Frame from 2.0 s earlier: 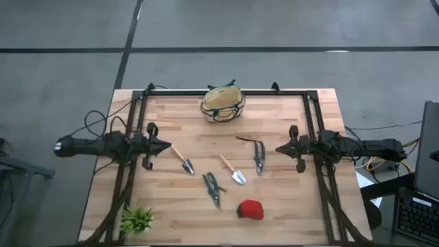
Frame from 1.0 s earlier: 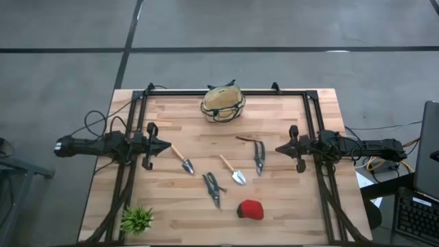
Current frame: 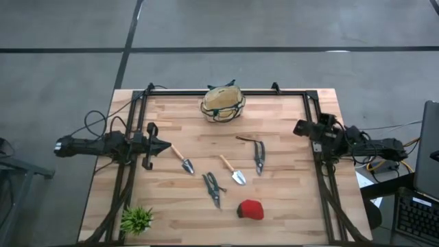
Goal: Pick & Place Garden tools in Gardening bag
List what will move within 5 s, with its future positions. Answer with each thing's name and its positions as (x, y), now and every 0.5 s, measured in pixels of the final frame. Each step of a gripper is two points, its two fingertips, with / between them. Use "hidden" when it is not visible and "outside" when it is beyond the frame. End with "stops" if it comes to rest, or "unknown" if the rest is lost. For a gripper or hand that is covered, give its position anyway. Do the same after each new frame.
red and black gardening gloves: (250, 209) (250, 209) (250, 209) (250, 209) (250, 209) (250, 209) (249, 205) (247, 200) (241, 189) (228, 167) (223, 140)
robot's right gripper: (301, 122)/(301, 122) (278, 129)/(278, 129) (264, 154)/(264, 154) (261, 181)/(260, 178) (263, 203)/(260, 195) (259, 210)/(257, 203) (257, 208)/(256, 206) (255, 203)/(255, 203) (251, 188)/(251, 188) (238, 168)/(238, 167) (227, 142)/(227, 141)

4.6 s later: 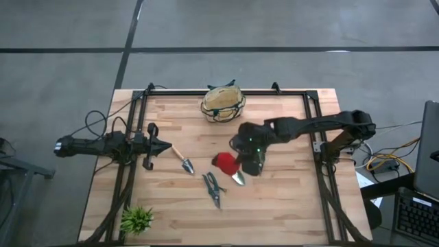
red and black gardening gloves: (226, 163) (223, 134) (221, 106) (224, 87) (223, 83) (222, 85) (221, 88) (222, 94) (224, 102) stops
robot's right gripper: (236, 163)/(236, 163) (226, 135)/(227, 135) (230, 109)/(230, 109) (233, 91)/(233, 91) (230, 88)/(230, 88) (228, 91)/(228, 91) (228, 90)/(228, 90) (228, 93)/(231, 87) (238, 119)/(239, 114) (243, 138)/(243, 134) (240, 136)/(241, 131)

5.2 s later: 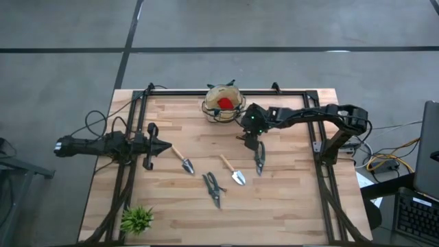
dark pruning shears with long strap: (259, 157) (259, 157) (259, 157) (259, 157) (259, 157) (248, 152) (239, 141) (238, 123) (243, 105) (250, 94) (252, 90)
robot's right gripper: (241, 137)/(242, 132) (241, 138)/(242, 134) (242, 142)/(243, 138) (243, 141)/(244, 141) (238, 140)/(238, 140) (229, 133)/(229, 133) (231, 124)/(231, 124) (239, 108)/(239, 108) (250, 87)/(250, 87) (256, 74)/(256, 74) (258, 67)/(258, 67)

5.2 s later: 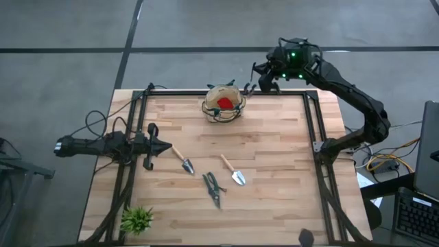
dark pruning shears with long strap: (249, 90) (244, 107) (239, 130) (239, 131) (239, 131) (238, 131) (238, 131) (237, 132) (233, 137) (221, 137) (246, 101)
robot's right gripper: (254, 69)/(254, 69) (251, 60)/(251, 60) (251, 87)/(251, 87) (235, 133)/(234, 128) (230, 151)/(227, 145) (226, 154)/(223, 148) (225, 157)/(223, 152) (225, 156)/(225, 156) (217, 148)/(217, 148) (221, 119)/(221, 119) (239, 90)/(239, 90)

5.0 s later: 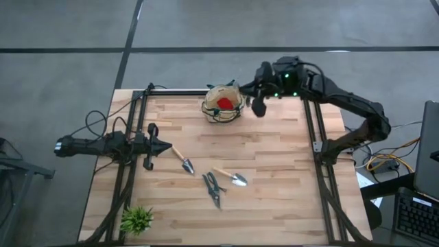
dark pruning shears with long strap: (246, 101) (249, 93) (246, 92) (244, 87) (244, 87) (245, 92) (243, 95) stops
robot's right gripper: (239, 90)/(239, 90) (248, 74)/(248, 74) (244, 72)/(244, 72) (240, 67)/(240, 67) (242, 68)/(242, 68) (241, 75)/(241, 75) (238, 80)/(238, 80) (234, 83)/(234, 83) (232, 81)/(232, 81) (233, 89)/(233, 89) (233, 90)/(233, 90)

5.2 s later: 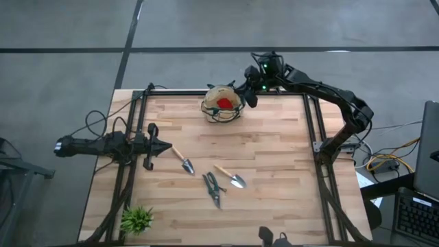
robot's left gripper: (173, 146)/(173, 147) (173, 146)/(173, 147) (173, 146)/(173, 147) (173, 146)/(173, 146) (169, 137)/(169, 138) (137, 101)/(137, 101) (173, 122)/(173, 122) (207, 142)/(207, 142) (227, 162)/(227, 168) (231, 186)/(231, 194) (228, 190)/(227, 198)
robot's right gripper: (234, 92)/(234, 92) (236, 93)/(237, 89) (235, 118)/(234, 112) (234, 145)/(233, 140) (234, 150)/(234, 148) (236, 150)/(235, 149) (237, 150)/(237, 149) (246, 146)/(246, 146) (269, 135)/(269, 135) (280, 141)/(280, 141) (286, 141)/(286, 141)

